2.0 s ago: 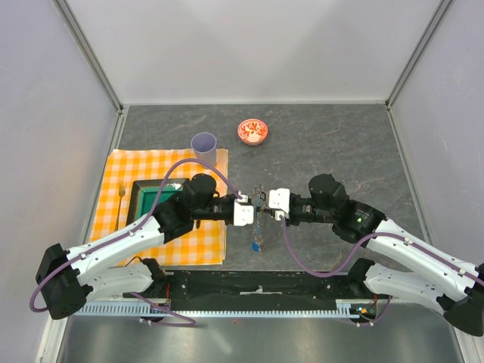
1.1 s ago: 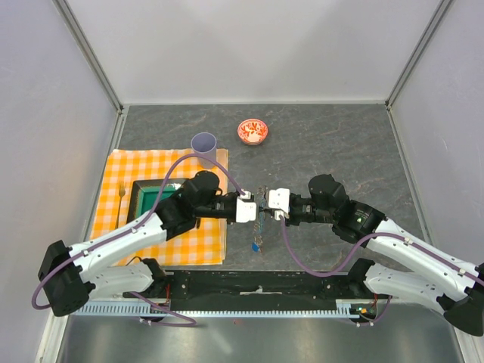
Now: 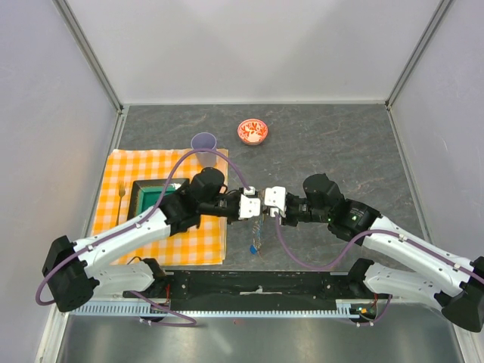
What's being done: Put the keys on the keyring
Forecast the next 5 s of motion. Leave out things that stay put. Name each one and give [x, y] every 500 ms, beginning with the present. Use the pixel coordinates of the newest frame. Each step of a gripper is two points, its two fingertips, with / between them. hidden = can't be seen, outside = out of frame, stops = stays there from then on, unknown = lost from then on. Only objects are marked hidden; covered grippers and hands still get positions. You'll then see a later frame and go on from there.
robot's left gripper: [262, 212]/[262, 212] [263, 212]/[263, 212] [264, 213]/[264, 213] [265, 212]/[265, 212] [265, 213]/[265, 213] [265, 214]/[265, 214] [266, 214]/[266, 214] [265, 208]/[265, 208] [264, 204]/[264, 204] [263, 199]/[263, 199] [262, 198]/[262, 198]
robot's right gripper: [263, 212]/[263, 212] [263, 214]/[263, 209] [272, 212]/[274, 202] [271, 216]/[271, 210] [269, 215]/[270, 213] [269, 215]/[269, 215] [270, 215]/[270, 215] [270, 211]/[270, 211] [269, 208]/[269, 208] [267, 207]/[267, 207] [264, 209]/[264, 208]

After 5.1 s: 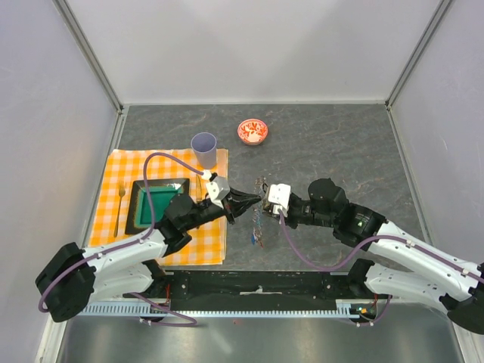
large metal keyring with blue handle and tagged keys: [259, 210] [257, 209] [258, 211] [258, 213] [259, 214] [265, 210] [264, 213] [268, 219] stops
robot's left gripper: [260, 196]/[260, 196] [258, 197]/[258, 197] [260, 201]/[260, 201] [261, 204]/[261, 204] [261, 206]/[261, 206] [255, 198]/[258, 205] [250, 199]/[254, 207] [255, 206]/[258, 215] [266, 208]/[267, 214] stops
robot's right gripper: [264, 211]/[264, 209] [269, 195]/[271, 191] [264, 200]/[264, 196] [263, 204]/[263, 202] [263, 205]/[263, 205] [271, 197]/[271, 197] [275, 199]/[275, 199] [271, 206]/[271, 206] stops

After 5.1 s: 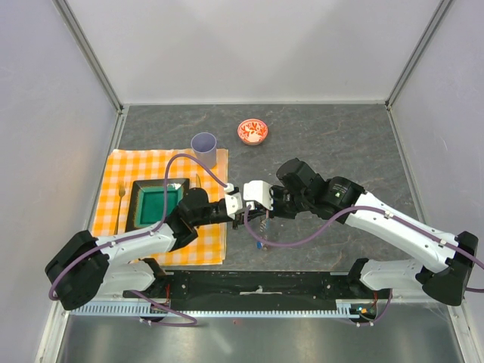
robot's right gripper: [269, 208]/[269, 208] [268, 208]/[268, 208] [268, 209]/[268, 209] [267, 209]/[267, 208] [275, 204]/[277, 198] [270, 206]/[271, 201] [269, 205]/[269, 205] [266, 209]/[266, 209] [263, 212]/[263, 212] [276, 197]/[278, 192] [270, 208]/[271, 204]

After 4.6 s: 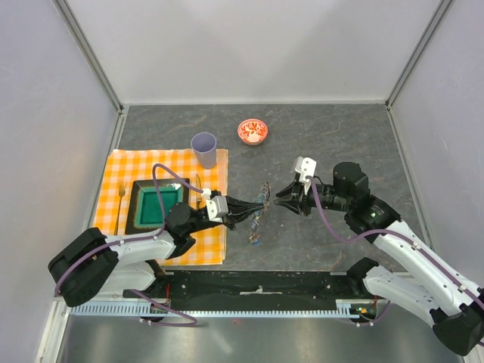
large metal keyring with blue handle and tagged keys: [260, 213] [262, 214] [263, 215] [263, 214] [260, 217] [252, 224] [248, 223] stops
robot's left gripper: [264, 205]/[264, 205] [264, 205]/[264, 205] [264, 205]/[264, 205] [258, 201]/[260, 206] [248, 211]/[250, 218] [239, 213]/[243, 222] [243, 216]/[247, 225] [258, 206]/[262, 214] [262, 213]/[265, 218] stops
robot's right gripper: [274, 201]/[276, 195] [269, 208]/[270, 204] [267, 206]/[267, 206] [273, 200]/[273, 200] [280, 206]/[280, 206] [267, 210]/[267, 210] [265, 216]/[266, 210] [287, 195]/[297, 190] [296, 196]/[310, 194] stops

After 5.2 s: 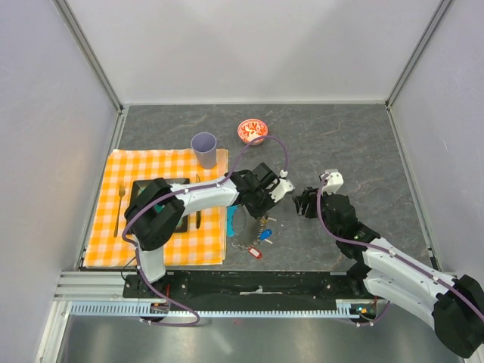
large metal keyring with blue handle and tagged keys: [247, 225] [245, 227] [247, 226] [255, 222] [256, 222] [256, 222] [261, 220] [264, 220] [265, 222] [263, 226] [263, 227]
robot's left gripper: [262, 216]/[262, 216] [260, 216]/[260, 216] [262, 213]/[262, 213] [268, 207]/[268, 207] [267, 210]/[267, 210] [268, 210]/[268, 210] [267, 209]/[267, 209] [266, 209]/[266, 209] [265, 211]/[265, 211] [271, 213]/[271, 213] [272, 218]/[272, 218]
robot's right gripper: [294, 196]/[308, 194] [283, 206]/[294, 202] [274, 211]/[281, 206] [271, 212]/[276, 206] [270, 211]/[273, 207] [269, 217]/[272, 212] [273, 209]/[277, 203] [271, 210]/[274, 205] [270, 209]/[270, 209] [267, 213]/[267, 213] [263, 214]/[263, 214]

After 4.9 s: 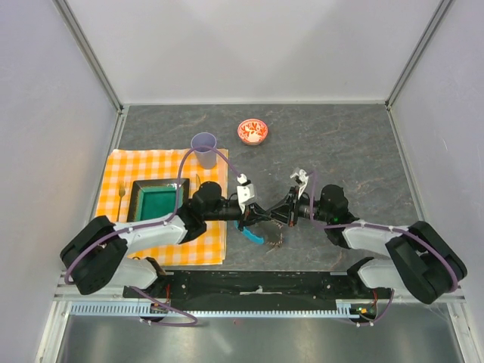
large metal keyring with blue handle and tagged keys: [262, 228] [267, 224] [267, 220] [265, 216] [266, 217] [267, 217] [266, 223] [265, 225] [264, 229] [263, 230] [265, 226]
robot's left gripper: [272, 217]/[272, 217] [269, 214]/[269, 214] [269, 208]/[269, 208] [269, 207]/[269, 207] [269, 208]/[269, 208] [264, 204]/[265, 208] [266, 205]/[266, 211] [265, 212]/[265, 216] [269, 215]/[268, 219] [269, 219]/[269, 219] [264, 220]/[264, 220]
robot's right gripper: [263, 214]/[263, 214] [269, 204]/[272, 201] [277, 201]/[281, 195] [270, 211]/[272, 205] [268, 210]/[269, 208] [271, 212]/[271, 212] [267, 217]/[267, 217] [270, 218]/[270, 218] [270, 219]/[270, 219] [269, 219]/[270, 218] [274, 205]/[277, 200]

